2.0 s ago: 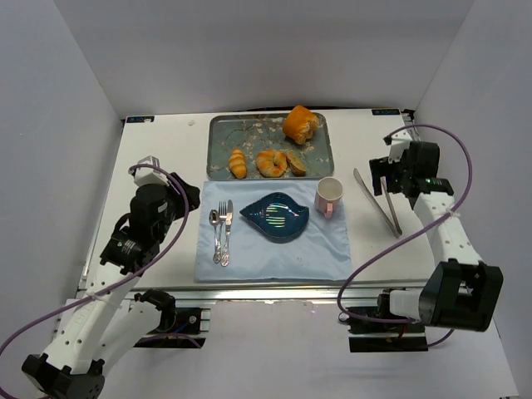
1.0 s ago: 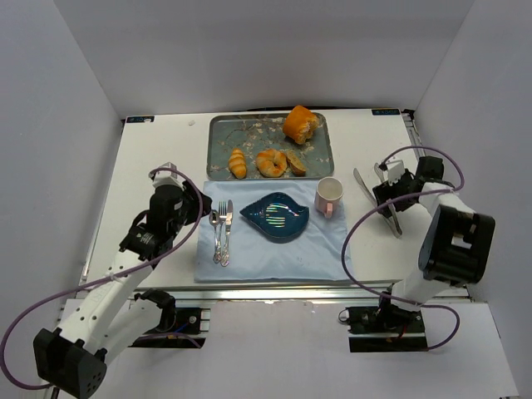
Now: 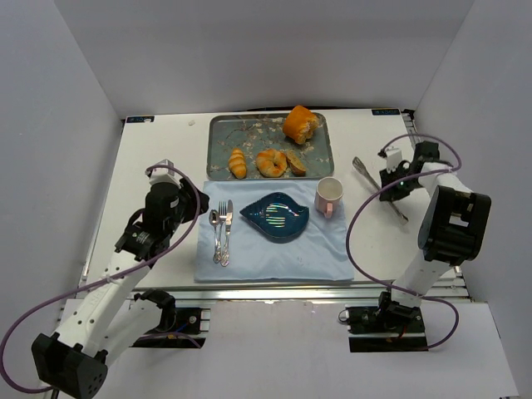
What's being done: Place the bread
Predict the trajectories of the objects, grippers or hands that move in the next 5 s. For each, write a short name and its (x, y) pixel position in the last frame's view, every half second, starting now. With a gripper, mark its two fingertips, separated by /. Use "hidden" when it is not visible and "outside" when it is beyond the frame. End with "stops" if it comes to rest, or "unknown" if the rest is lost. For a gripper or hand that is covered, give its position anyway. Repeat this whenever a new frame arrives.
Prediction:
metal tongs: (380, 189) (332, 147) (310, 156) (312, 165) (314, 169) (316, 171) (318, 188) (315, 214) (307, 202) (297, 175) (292, 168)
bread slice: (295, 164) (295, 164) (295, 164) (295, 164) (295, 164) (293, 165) (277, 177) (278, 214) (281, 220) stops
robot's left gripper: (194, 201)/(207, 196) (190, 200)/(203, 195) (189, 200)/(202, 194) (187, 199)/(200, 193) (187, 199)/(199, 193) stops
robot's right gripper: (381, 198)/(384, 197) (339, 154)/(345, 149) (313, 163)/(321, 157) (314, 171)/(322, 165) (318, 177)/(325, 171) (319, 173)/(323, 170) (322, 197)/(324, 193) (321, 222)/(324, 213) (318, 220)/(322, 210) (295, 170)/(301, 165) (292, 175)/(301, 171)

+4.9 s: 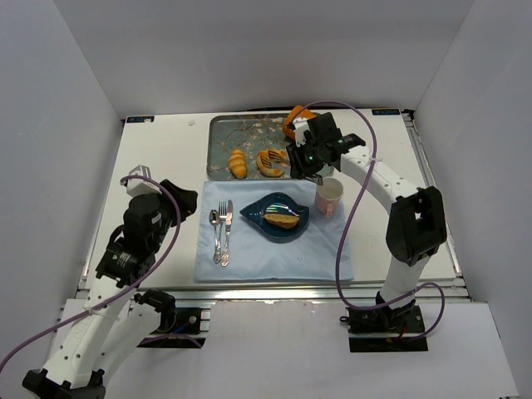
metal tongs: (292, 168) (291, 170) (293, 174) (296, 173) (300, 167) (305, 170) (315, 206) (316, 214) (314, 212) (313, 204) (360, 164)
round golden bread roll: (271, 162) (271, 162) (270, 161) (272, 159) (275, 154) (270, 154) (276, 195) (277, 207) (278, 210) stops
robot's right gripper: (292, 175)/(301, 171) (292, 178)/(301, 173) (294, 183)/(300, 181) (293, 185)/(297, 183) (300, 173)/(303, 172) (304, 173)/(307, 171) (317, 214)/(320, 211) (318, 220)/(321, 217) (316, 218)/(321, 213) (315, 211)/(321, 205) (357, 164)/(358, 164)

